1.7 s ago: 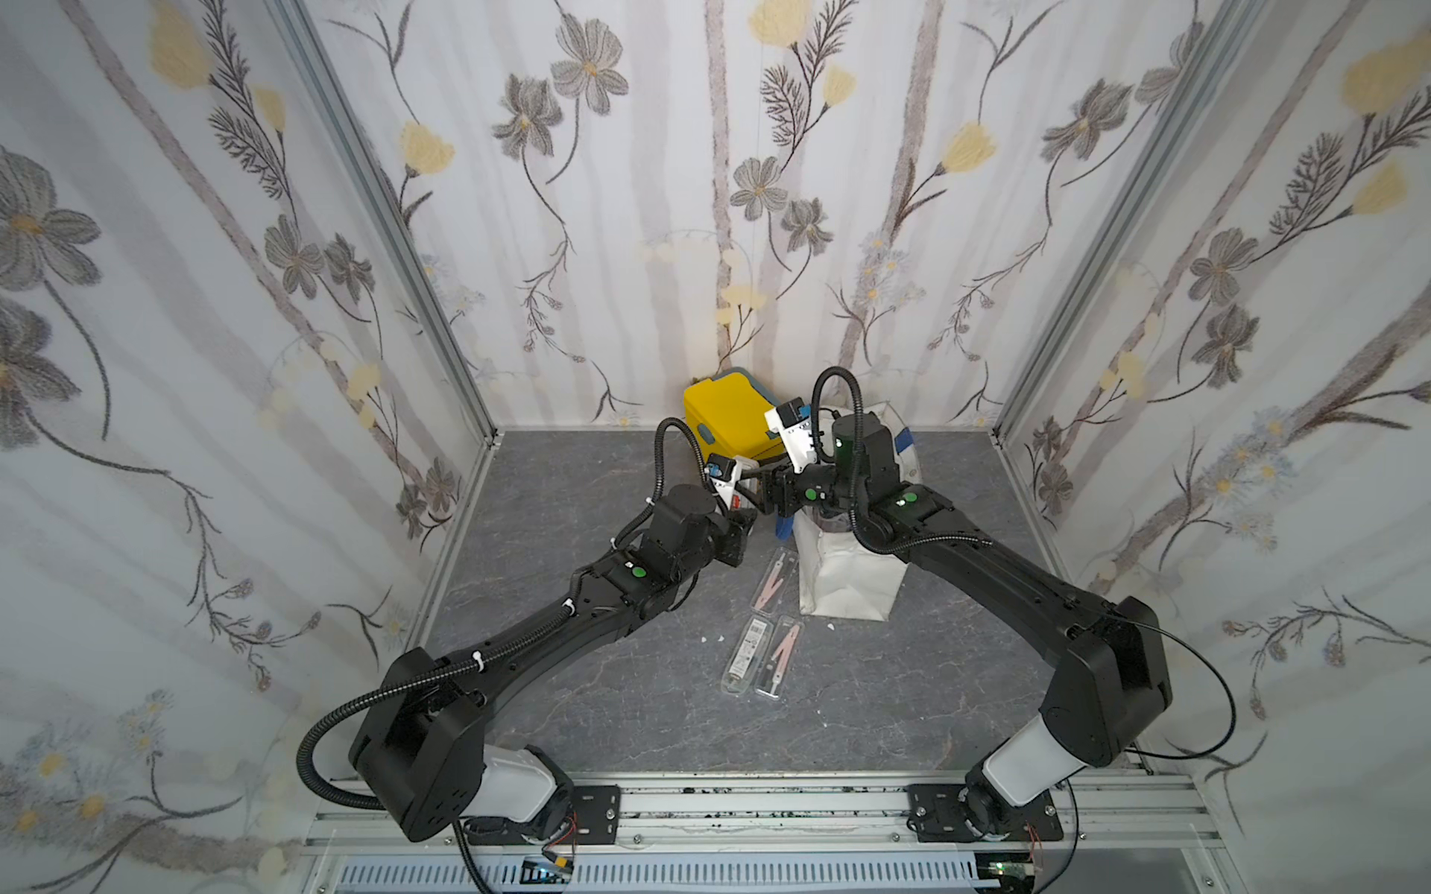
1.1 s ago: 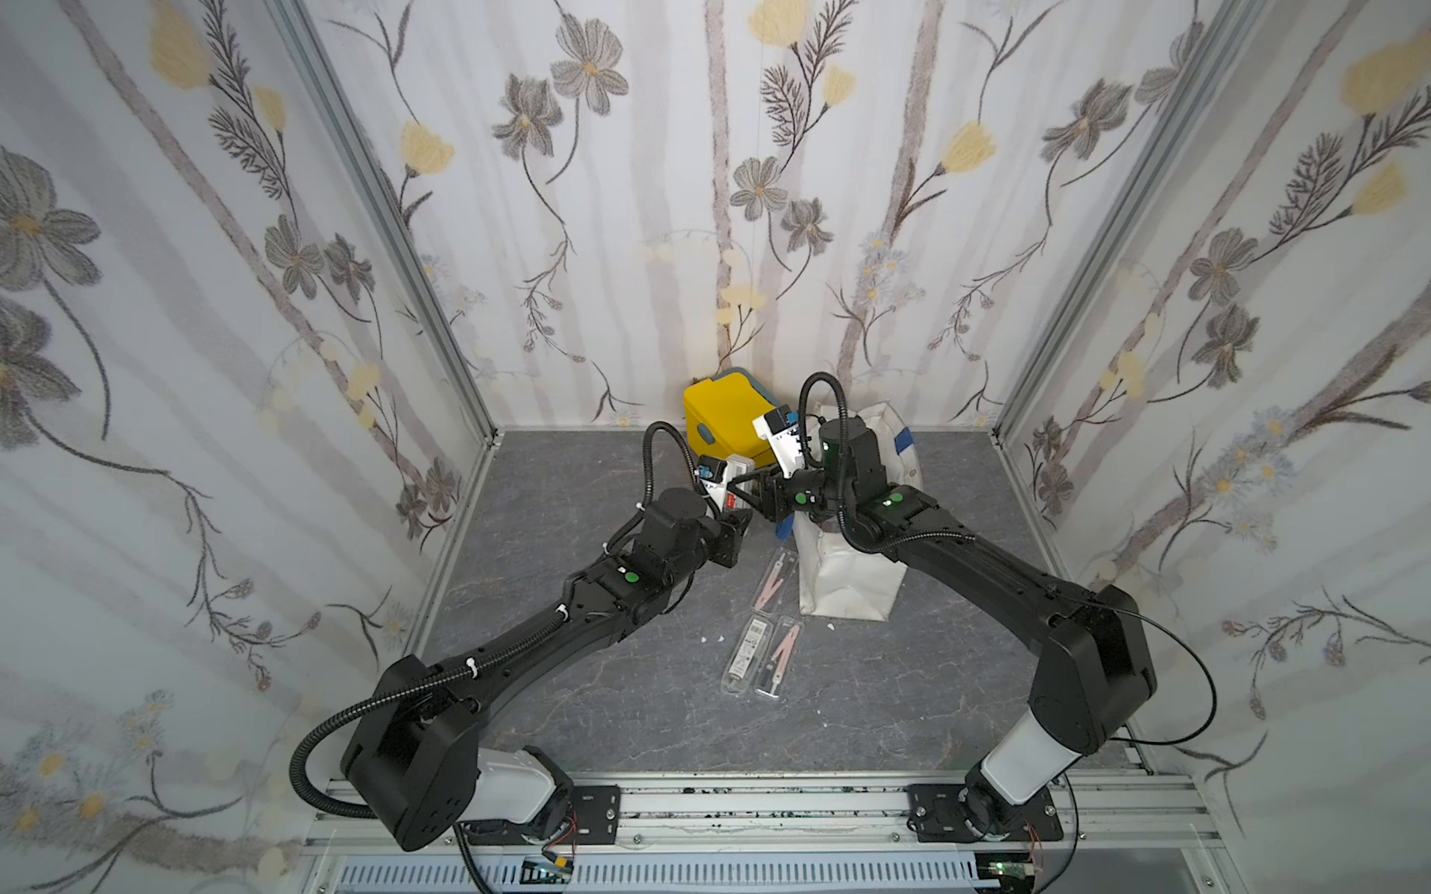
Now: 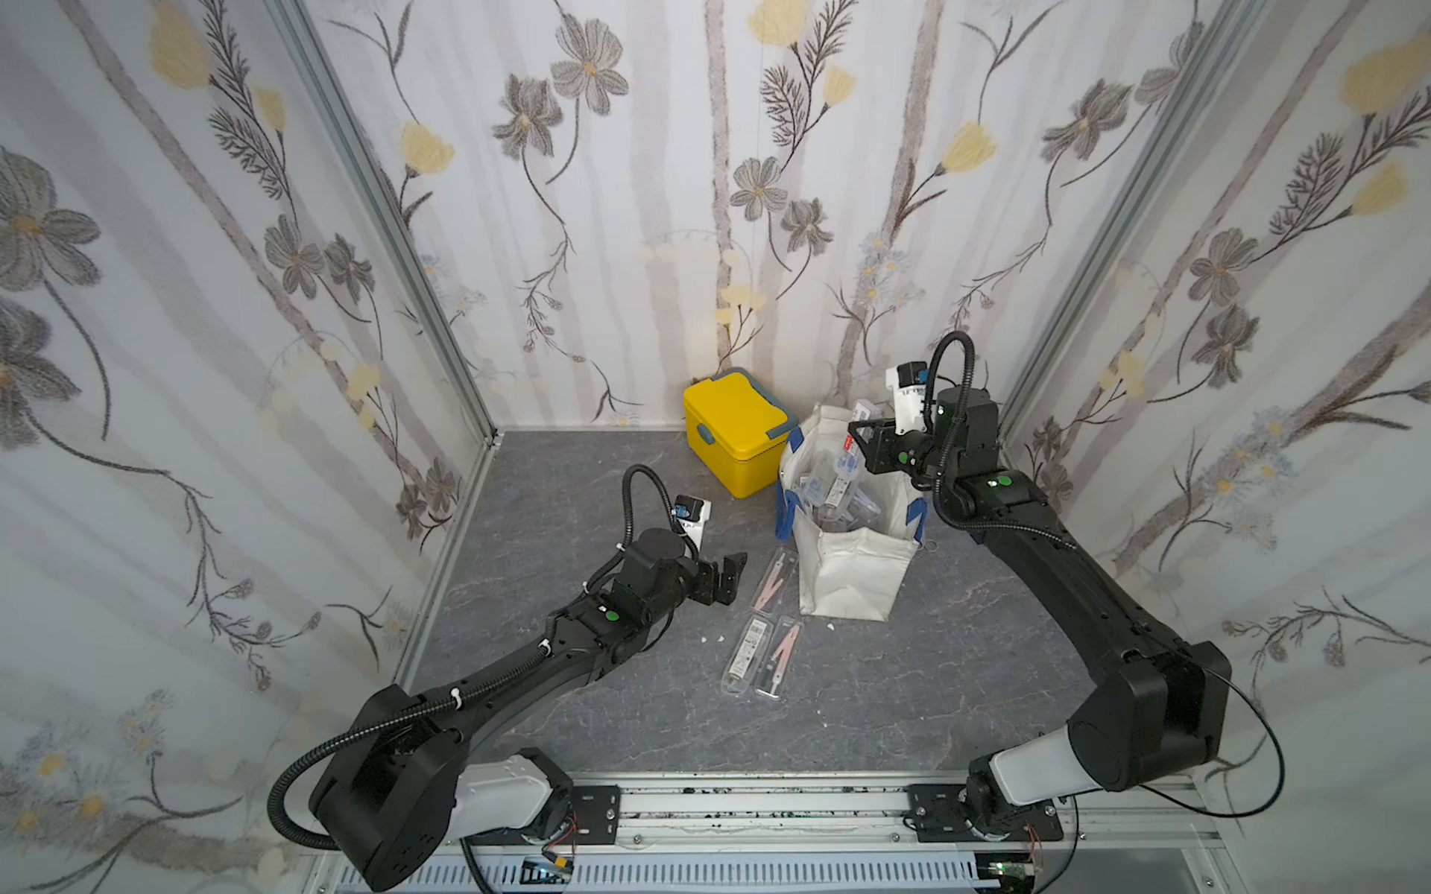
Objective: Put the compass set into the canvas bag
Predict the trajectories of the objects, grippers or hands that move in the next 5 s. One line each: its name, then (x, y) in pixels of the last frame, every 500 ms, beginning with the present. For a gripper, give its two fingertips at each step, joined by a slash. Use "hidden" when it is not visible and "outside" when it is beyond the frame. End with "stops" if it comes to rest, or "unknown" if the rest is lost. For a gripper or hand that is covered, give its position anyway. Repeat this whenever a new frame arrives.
clear compass case with red and blue parts: (850, 449) (845, 465) (839, 482) (838, 489) (838, 489) (838, 489) (838, 489) (838, 489) (838, 489) (838, 489) hidden
clear compass case with white label: (747, 653) (747, 653) (747, 653) (747, 653) (747, 653) hidden hidden hidden (746, 625) (742, 563) (742, 530)
robot's left gripper: (692, 539)/(744, 556) (692, 544)/(744, 560) (696, 555)/(747, 570) (709, 578)/(759, 601) (709, 624)/(757, 655) (707, 650)/(754, 680) (721, 659)/(754, 680) (730, 662)/(751, 676) (724, 644)/(745, 656) (732, 563)/(755, 571) (732, 518)/(757, 526)
robot's right gripper: (850, 426)/(859, 426) (823, 473)/(831, 472) (817, 479)/(836, 477) (816, 457)/(862, 450) (837, 439)/(889, 430) (839, 441)/(889, 433) (838, 442)/(888, 433) (839, 441)/(888, 432) (833, 440)/(880, 431) (789, 464)/(824, 449) (745, 487)/(770, 474)

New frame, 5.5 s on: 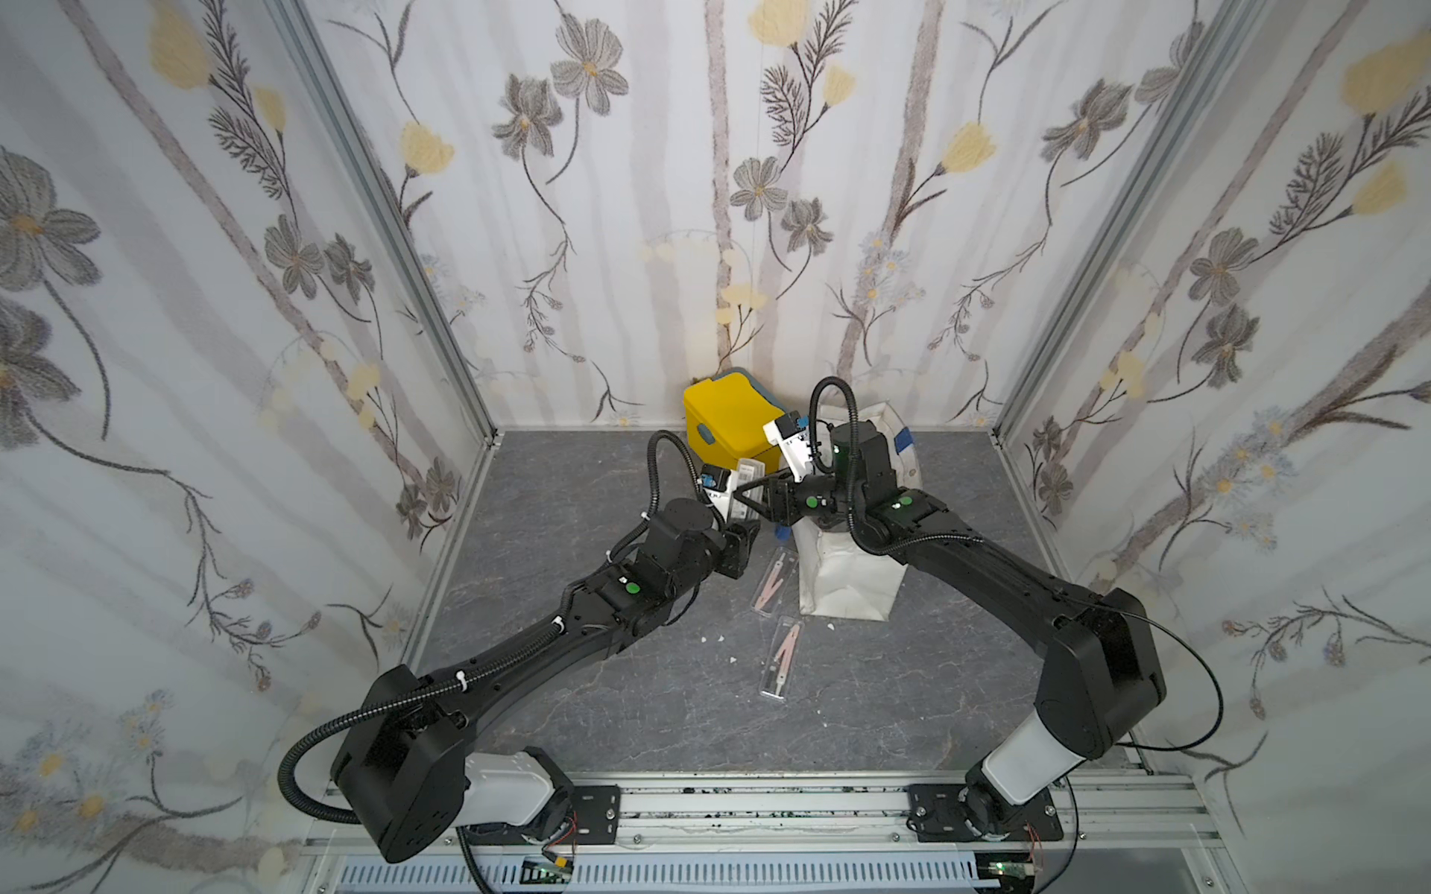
clear compass case with white label: (742, 498) (742, 489) (790, 459) (850, 455) (842, 485) stops
robot's left gripper: (732, 516)/(757, 524) (718, 514)/(766, 530) (709, 522)/(762, 540) (711, 535)/(763, 552) (716, 537)/(767, 553) (713, 536)/(765, 550) (706, 540)/(758, 552) (718, 547)/(770, 558) (744, 565)/(789, 579) (747, 579)/(786, 592) (749, 580)/(775, 588)
robot's right gripper: (735, 493)/(745, 488) (731, 491)/(737, 488) (774, 437)/(779, 436) (855, 430)/(863, 429) (836, 474)/(845, 473) (827, 483)/(847, 482) (819, 464)/(866, 459) (840, 452)/(888, 442) (876, 448)/(925, 450) stops

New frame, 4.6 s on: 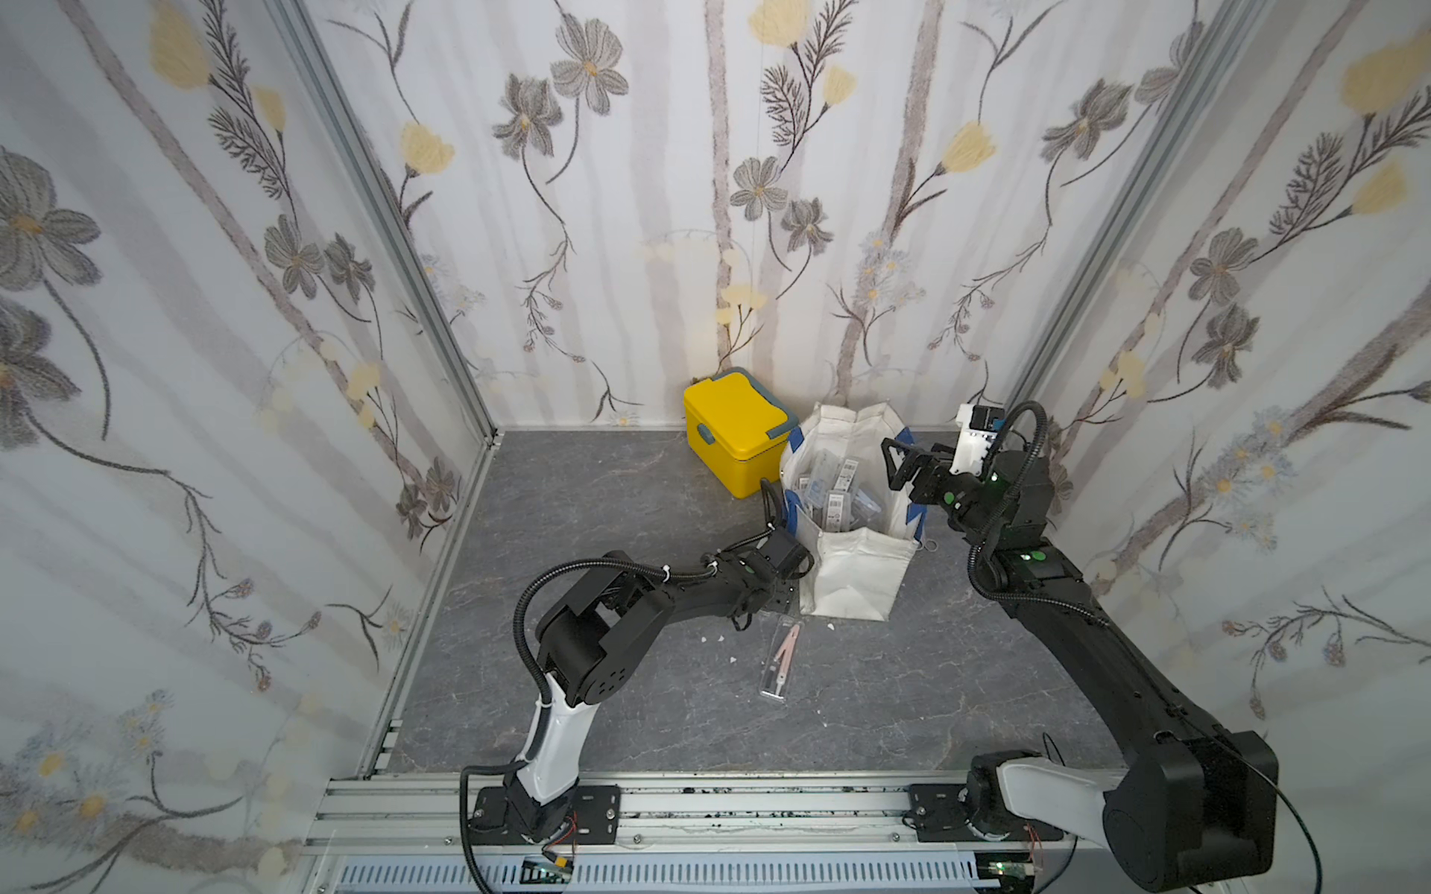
clear case with pink compass: hidden hidden hidden hidden (758, 599) (758, 599) hidden (733, 552) (737, 523) stops
robot's left gripper: (748, 579)/(783, 590) (748, 581)/(773, 588) (733, 592)/(756, 599) (735, 581)/(764, 588) (725, 602)/(756, 609) (731, 601)/(752, 606) (720, 607)/(741, 612) (718, 580)/(740, 584) (727, 536)/(750, 541) (723, 533)/(746, 537) (705, 531)/(762, 542)
robot's right gripper: (884, 442)/(932, 447) (884, 442)/(931, 446) (863, 441)/(908, 440) (832, 450)/(875, 442) (829, 450)/(873, 441) (829, 450)/(873, 441) (822, 452)/(864, 442) (792, 457)/(827, 444) (748, 479)/(773, 469) (730, 497)/(737, 494) (729, 495)/(733, 493)

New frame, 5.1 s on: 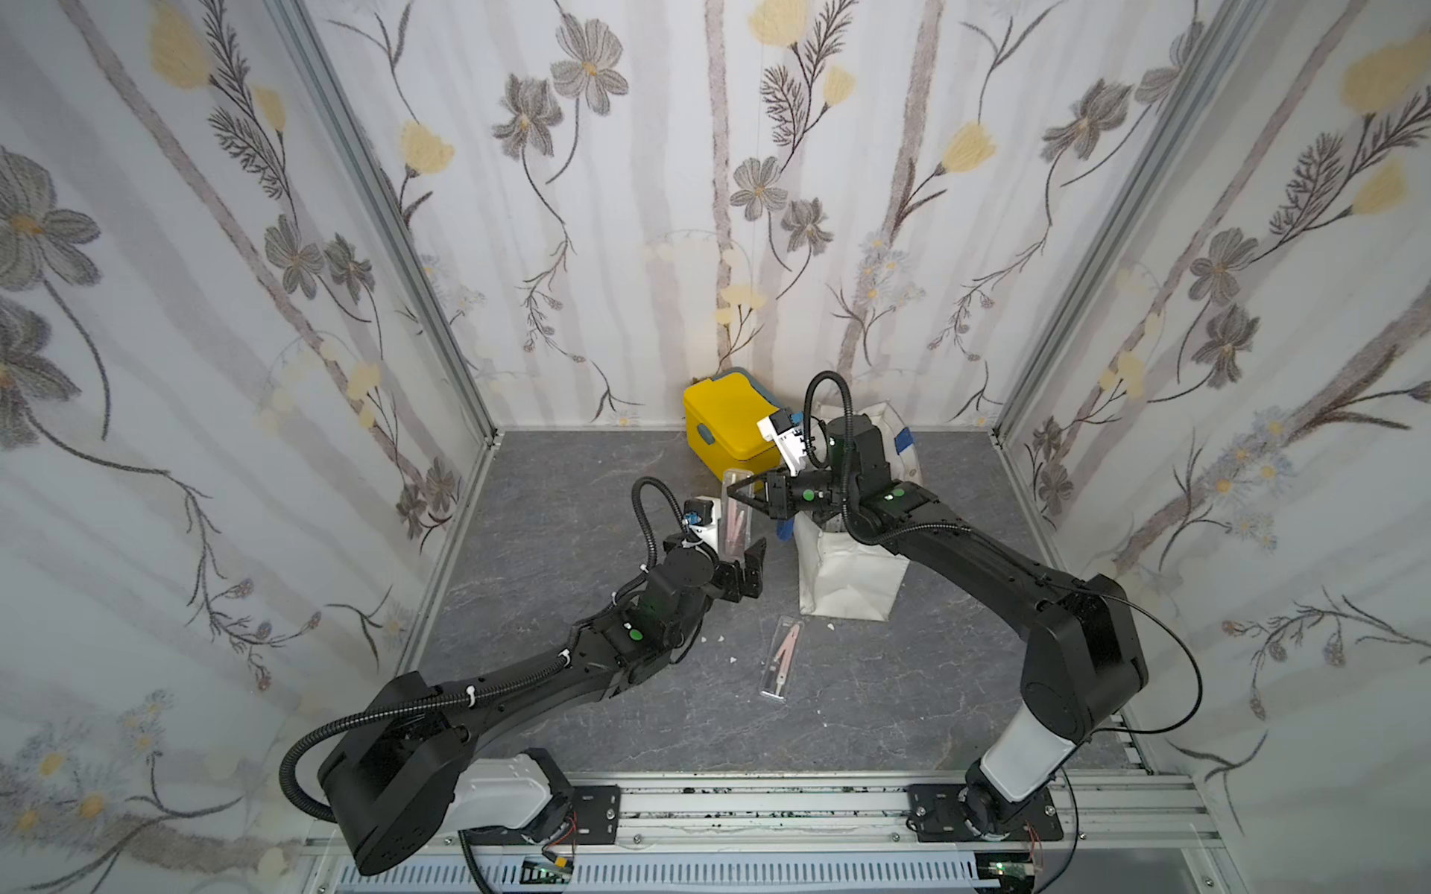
clear case with pink compass: (736, 514) (815, 445) (838, 484) (839, 500) (840, 499) (841, 498) (841, 498) (841, 498) hidden hidden hidden
clear case with pink compass: (778, 659) (778, 659) (778, 659) (778, 659) (780, 659) (782, 659) (782, 635) (787, 593) (766, 523) (758, 500) (758, 492)
robot's left gripper: (705, 531)/(762, 542) (725, 564)/(780, 581) (759, 604)/(811, 628) (764, 635)/(815, 659) (758, 660)/(802, 681) (773, 667)/(796, 678) (757, 659)/(779, 670) (767, 610)/(790, 618) (755, 537)/(780, 542) (748, 514)/(773, 518) (748, 509)/(773, 513)
robot's right gripper: (730, 490)/(735, 488) (817, 415)/(822, 414) (848, 455)/(856, 455) (837, 470)/(847, 470) (835, 453)/(869, 452) (845, 435)/(885, 432) (833, 443)/(878, 437) (811, 453)/(852, 442) (785, 482)/(815, 464) (755, 489)/(775, 476) (751, 481)/(756, 477)

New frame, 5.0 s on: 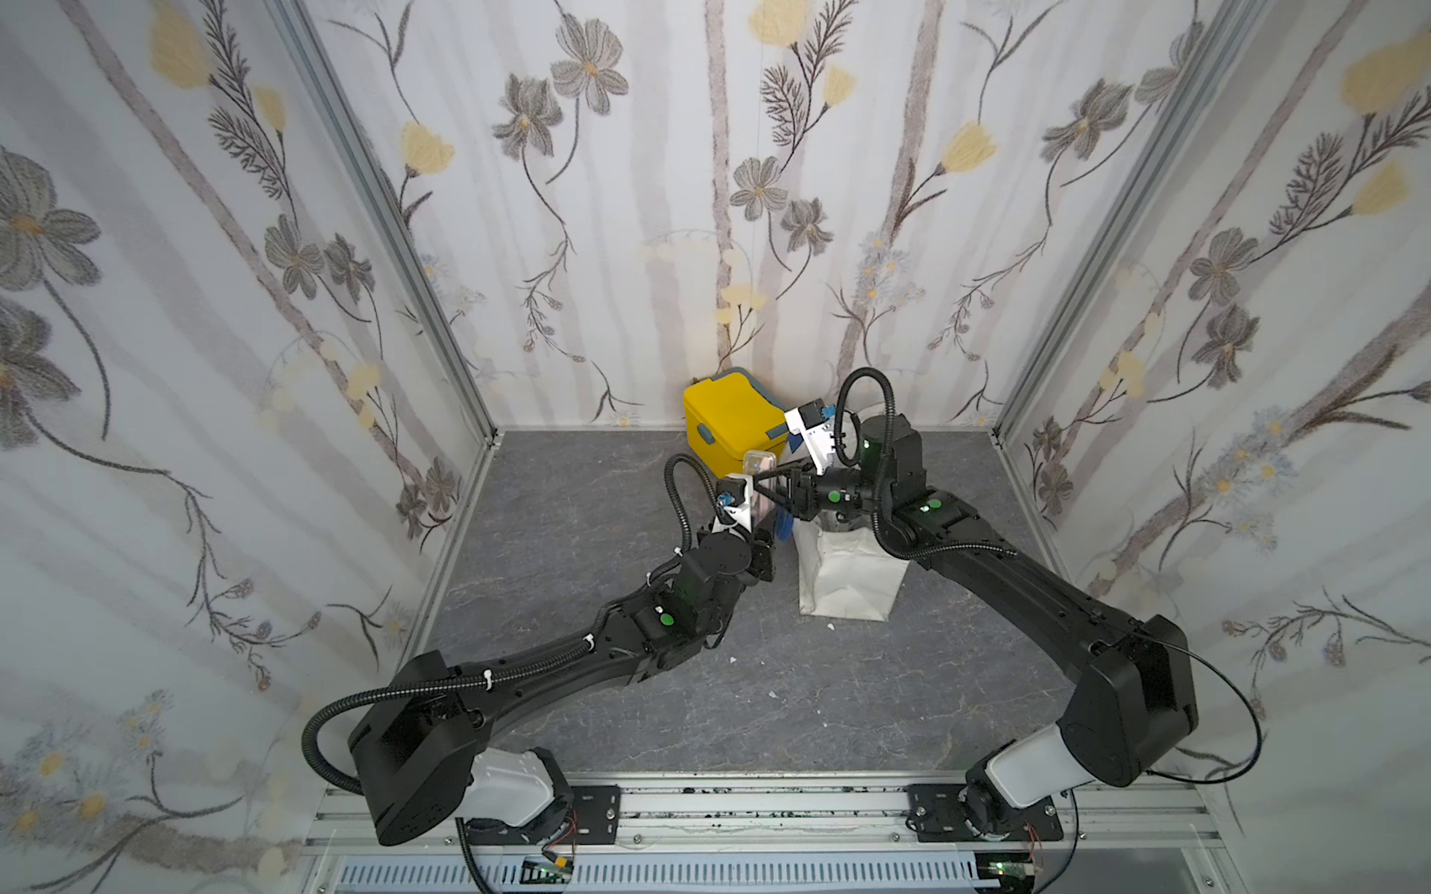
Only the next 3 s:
clear case with pink compass: (758, 492) (786, 491) (813, 490) (841, 489) stops
robot's left gripper: (748, 509)/(772, 513) (726, 500)/(787, 510) (634, 517)/(698, 513) (561, 555)/(624, 536) (534, 570)/(595, 546) (522, 578)/(581, 555) (520, 581)/(577, 560)
robot's right gripper: (751, 481)/(756, 477) (754, 458)/(759, 455) (834, 418)/(841, 417) (821, 464)/(832, 464) (844, 424)/(896, 421) (945, 533)/(1006, 546) (940, 554)/(998, 569)

